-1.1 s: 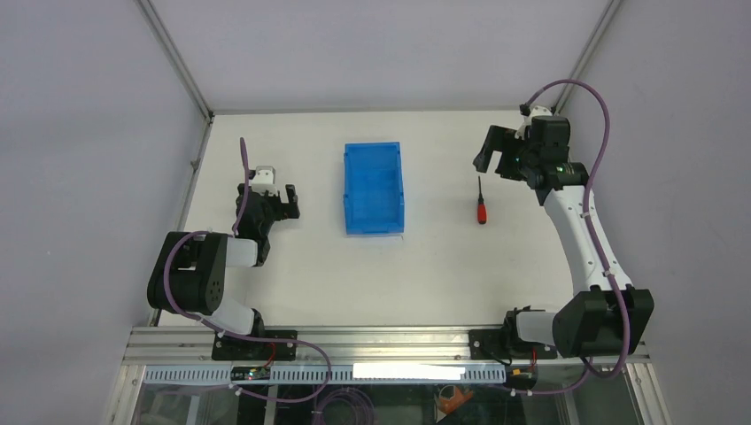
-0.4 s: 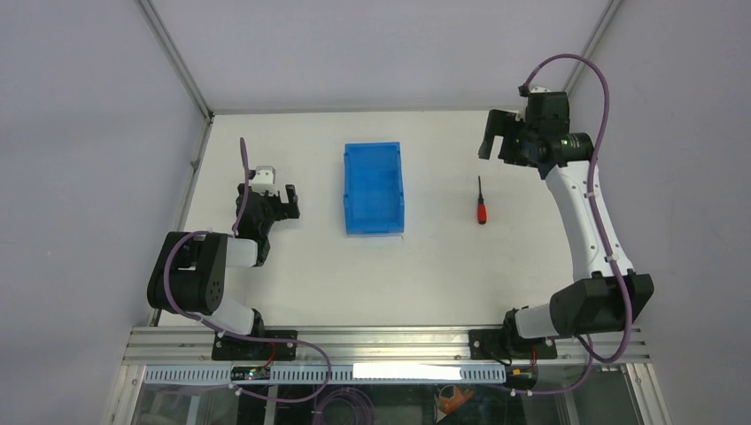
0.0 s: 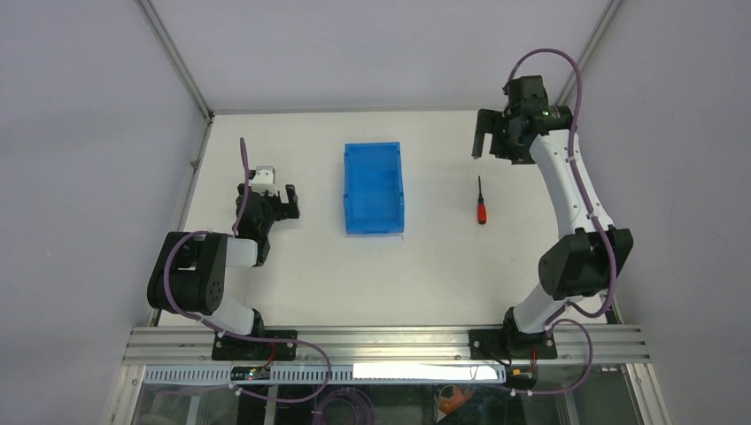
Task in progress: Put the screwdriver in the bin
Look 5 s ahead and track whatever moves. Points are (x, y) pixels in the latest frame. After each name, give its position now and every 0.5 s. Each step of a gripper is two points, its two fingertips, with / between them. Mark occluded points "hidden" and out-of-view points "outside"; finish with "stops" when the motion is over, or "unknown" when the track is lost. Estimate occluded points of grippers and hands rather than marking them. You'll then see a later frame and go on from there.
red-handled screwdriver: (481, 203) (481, 203) (481, 203) (481, 203) (482, 203) (483, 202) (484, 193) (484, 178) (476, 157) (452, 146) (412, 146)
right gripper: (476, 156)/(518, 162) (469, 183)/(507, 188) (467, 204)/(499, 207) (475, 209)/(493, 211) (479, 210)/(488, 211) (479, 209)/(488, 210) (481, 201)/(490, 203) (479, 186)/(488, 189) (469, 169)/(479, 171) (445, 158)/(455, 162) (406, 159)/(417, 161)

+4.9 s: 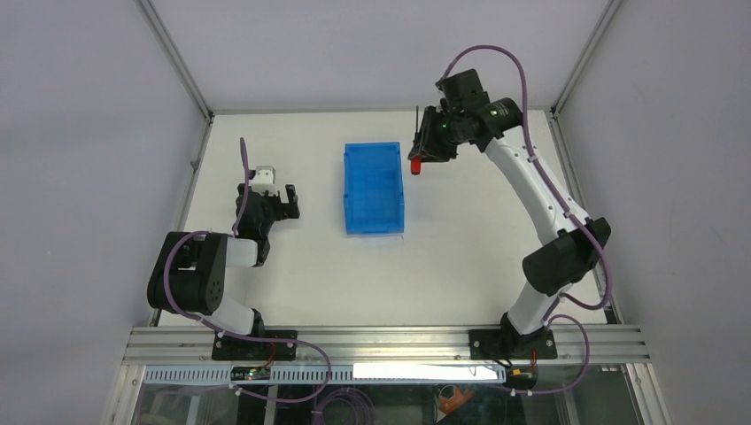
red-handled screwdriver: (417, 144) (384, 165) (377, 184) (376, 195) (374, 199) stops
right gripper: (411, 157)/(421, 160) (380, 176)/(391, 177) (373, 193)/(384, 193) (373, 204)/(383, 202) (370, 206)/(381, 205) (365, 194)/(385, 192) (358, 173)/(390, 170) (364, 156)/(408, 153) (416, 166)/(467, 164) (469, 176)/(526, 175) (462, 190)/(512, 190)

